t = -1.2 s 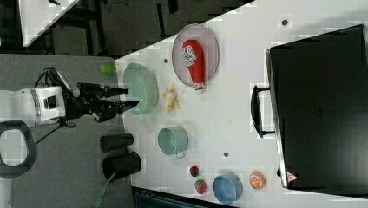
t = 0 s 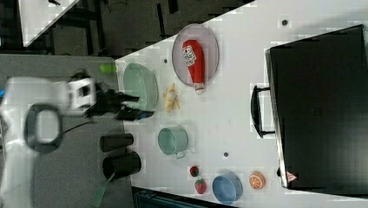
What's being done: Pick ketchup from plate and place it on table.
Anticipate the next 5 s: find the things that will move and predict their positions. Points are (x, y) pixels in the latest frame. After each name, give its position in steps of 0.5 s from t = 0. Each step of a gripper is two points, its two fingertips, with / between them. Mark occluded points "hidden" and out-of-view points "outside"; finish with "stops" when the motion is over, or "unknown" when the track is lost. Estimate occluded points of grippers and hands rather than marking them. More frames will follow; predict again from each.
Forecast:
red ketchup bottle: (194, 64) (194, 64) (194, 64) (194, 64) (193, 61) (191, 58) (178, 64) (165, 70) (152, 76) (176, 89) (199, 101)
black two-finger gripper: (139, 99)/(154, 114) (174, 95)/(182, 100) (188, 84)/(196, 86) (194, 72)/(203, 72) (193, 67)/(203, 67) (192, 64)/(203, 62) (178, 72)/(190, 71) (164, 81)/(177, 79) (151, 89)/(164, 87) (171, 98)/(184, 101) (191, 108)/(203, 114)

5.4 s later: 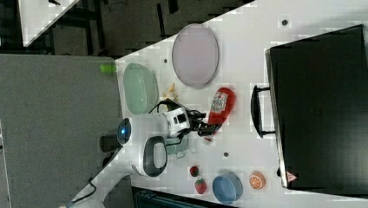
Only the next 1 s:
black two-finger gripper: (208, 116)/(220, 126) (194, 111)/(208, 124) (183, 107)/(200, 122)

